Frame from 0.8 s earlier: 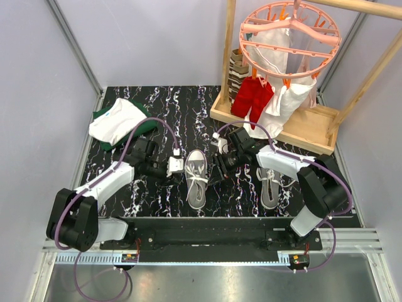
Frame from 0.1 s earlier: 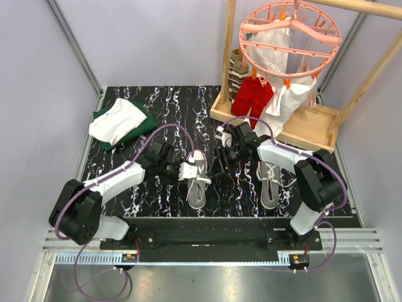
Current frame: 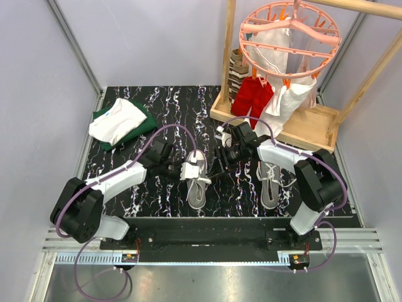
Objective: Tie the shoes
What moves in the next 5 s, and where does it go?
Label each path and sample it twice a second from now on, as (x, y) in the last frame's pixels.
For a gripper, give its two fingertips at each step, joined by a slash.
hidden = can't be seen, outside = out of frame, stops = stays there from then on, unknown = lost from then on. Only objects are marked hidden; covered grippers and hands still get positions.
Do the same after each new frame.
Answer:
robot's left gripper: (189, 177)/(189, 179) (183, 175)/(183, 175) (177, 177)/(177, 177) (174, 178)/(174, 178) (173, 179)/(173, 179) (173, 166)/(175, 175) (179, 166)/(187, 169) (184, 169)/(193, 170) (189, 173)/(192, 173) (191, 171)/(191, 171) (188, 170)/(188, 170)
robot's right gripper: (209, 176)/(215, 176) (209, 177)/(215, 176) (209, 178)/(214, 178) (201, 173)/(206, 174) (199, 178)/(202, 178) (200, 177)/(200, 177) (201, 176)/(201, 176) (201, 177)/(201, 177) (202, 177)/(202, 177) (205, 177)/(205, 177) (208, 179)/(208, 179)

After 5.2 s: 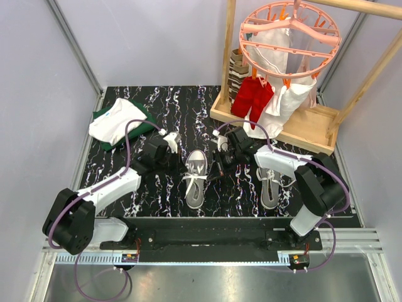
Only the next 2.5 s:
robot's left gripper: (187, 169)/(187, 169) (185, 169)/(185, 169) (184, 169)/(186, 169) (180, 170)/(190, 174) (180, 169)/(194, 176) (137, 135)/(156, 139)
robot's right gripper: (208, 179)/(208, 179) (210, 180)/(210, 180) (209, 180)/(209, 180) (206, 170)/(218, 168) (213, 170)/(225, 168) (249, 156)/(267, 147)

